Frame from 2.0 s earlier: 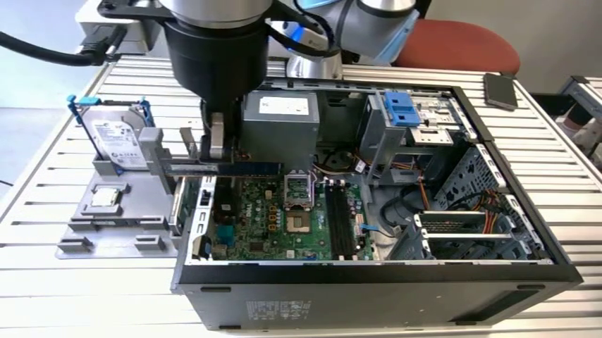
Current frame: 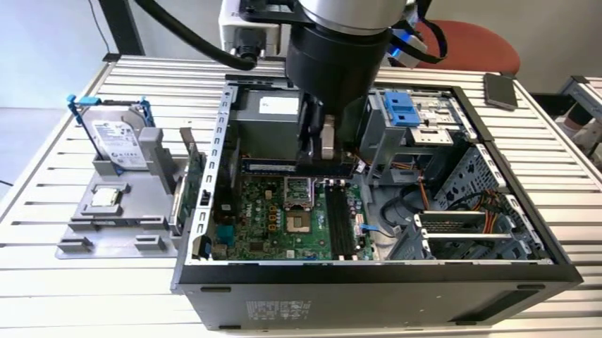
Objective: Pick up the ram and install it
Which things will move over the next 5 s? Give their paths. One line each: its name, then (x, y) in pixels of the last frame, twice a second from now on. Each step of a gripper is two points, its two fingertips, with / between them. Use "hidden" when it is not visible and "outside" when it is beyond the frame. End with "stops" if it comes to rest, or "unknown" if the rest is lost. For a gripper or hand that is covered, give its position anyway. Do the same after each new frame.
RAM module: (297, 168) (316, 169) (335, 169) (354, 170) (359, 163) (359, 155) (359, 147) (357, 136) (355, 127) (352, 120) (352, 118)
gripper: (303, 168)/(303, 168) (321, 168)/(321, 168) (339, 168)/(339, 168) (357, 168)/(357, 168) (370, 168)/(370, 168) (368, 163)/(368, 163) (365, 149)/(365, 149) (361, 137)/(361, 137) (358, 125)/(358, 125) (356, 118)/(356, 118) (356, 118)/(356, 118)

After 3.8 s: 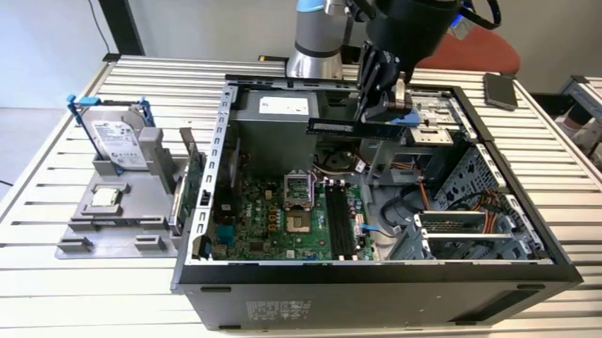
RAM module: (356, 130) (353, 123) (352, 118) (352, 118) (352, 118) (353, 118) (354, 119) (358, 125) (362, 130) (366, 135) (367, 136)
gripper: (359, 129)/(359, 129) (356, 119)/(356, 119) (356, 118)/(356, 118) (356, 118)/(356, 118) (356, 118)/(356, 118) (356, 118)/(356, 118) (356, 119)/(356, 119) (360, 126)/(360, 126) (369, 132)/(369, 132) stops

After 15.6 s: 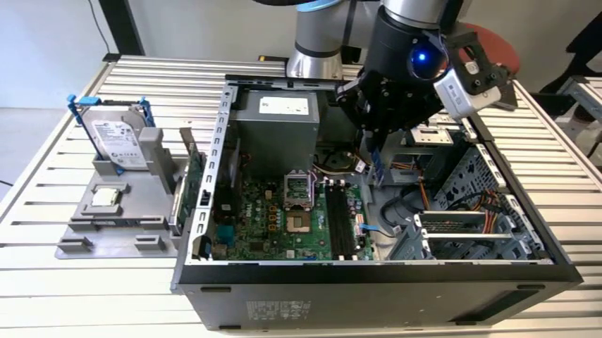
RAM module: (373, 149) (372, 153) (370, 159) (367, 165) (366, 171) (364, 176) (363, 181) (362, 186) (362, 191) (361, 196) (360, 198)
gripper: (373, 147)/(373, 147) (371, 152)/(371, 152) (369, 156)/(369, 156) (367, 161)/(367, 161) (365, 166)/(365, 166) (364, 170)/(364, 170) (362, 175)/(362, 175) (361, 179)/(361, 179) (360, 186)/(360, 186) (360, 192)/(360, 192) (359, 194)/(359, 194)

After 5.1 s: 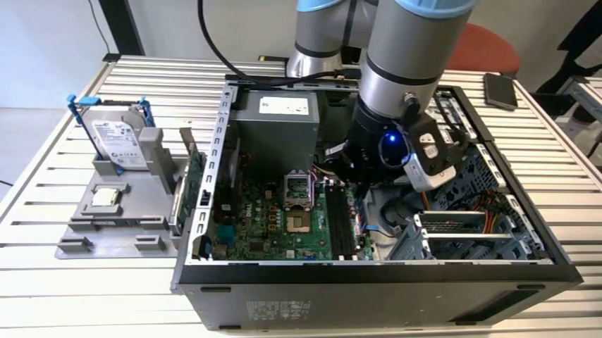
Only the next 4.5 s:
RAM module: (359, 199) (358, 203) (357, 207) (356, 211) (355, 214) (354, 217) (353, 218) stops
gripper: (359, 194)/(359, 194) (358, 198)/(358, 198) (356, 201)/(356, 201) (355, 205)/(355, 205) (355, 210)/(355, 210) (354, 213)/(354, 213) stops

